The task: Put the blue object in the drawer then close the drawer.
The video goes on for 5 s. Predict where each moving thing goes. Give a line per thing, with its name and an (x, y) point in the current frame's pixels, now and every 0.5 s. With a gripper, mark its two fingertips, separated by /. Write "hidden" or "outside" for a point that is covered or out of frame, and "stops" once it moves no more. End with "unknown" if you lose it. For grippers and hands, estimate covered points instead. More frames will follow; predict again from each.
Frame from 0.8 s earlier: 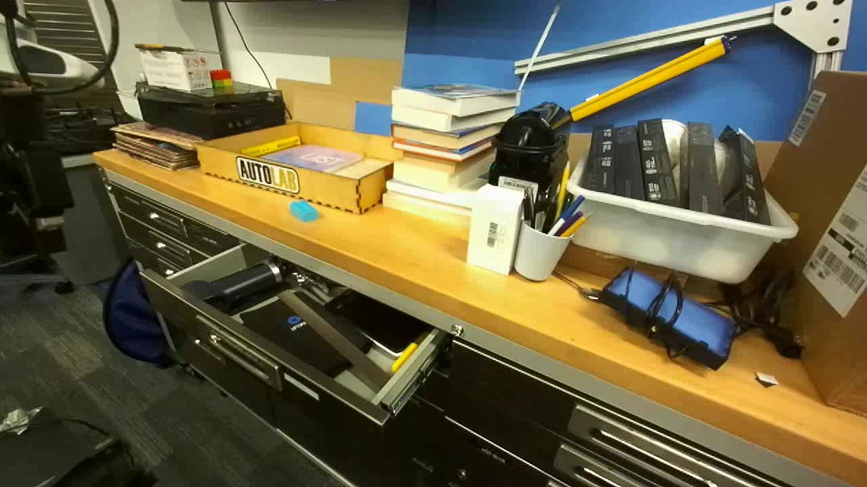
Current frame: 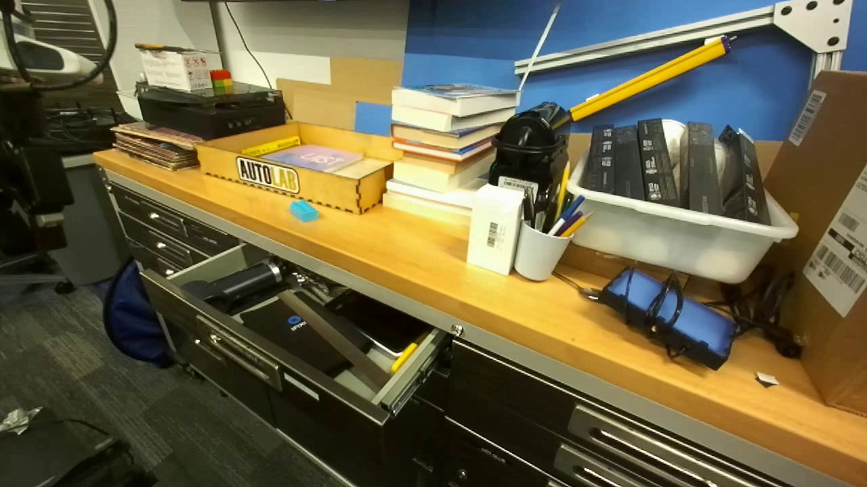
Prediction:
blue toy block: (303, 211) (303, 211) (303, 211) (303, 211) (303, 211) (303, 211) (299, 212) (272, 227) (249, 257) (258, 282) (267, 308)
gripper: (56, 246)/(13, 243) (125, 215)/(84, 213) (245, 170)/(204, 165) (282, 189)/(245, 181) (308, 204)/(278, 193) (317, 210)/(291, 199) (316, 215)/(298, 206) (289, 226)/(271, 216) (254, 275)/(245, 261) (269, 314)/(267, 284) (219, 337)/(219, 298)

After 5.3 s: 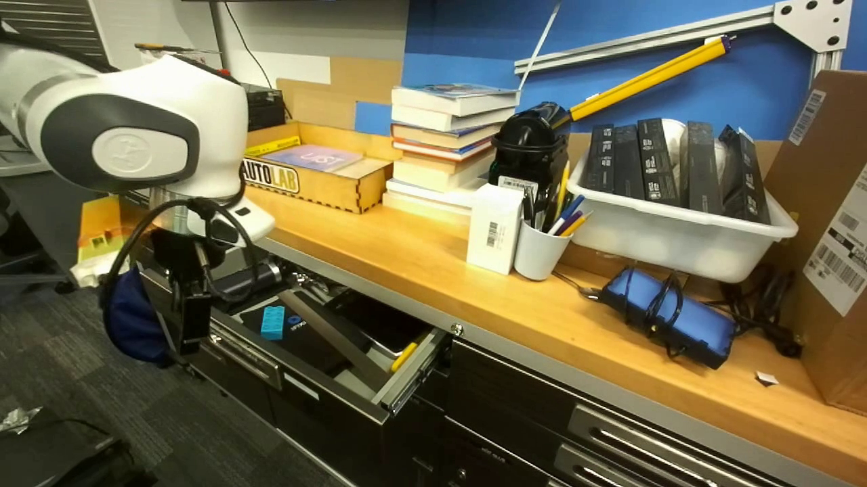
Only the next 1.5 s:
blue toy block: (272, 322) (292, 309) (311, 296) (324, 287)
black drawer with metal handle: (293, 331) (307, 325) (322, 319) (332, 315)
gripper: (190, 351)/(181, 312) (202, 364)/(179, 333) (226, 348)/(211, 319) (268, 326)/(267, 298)

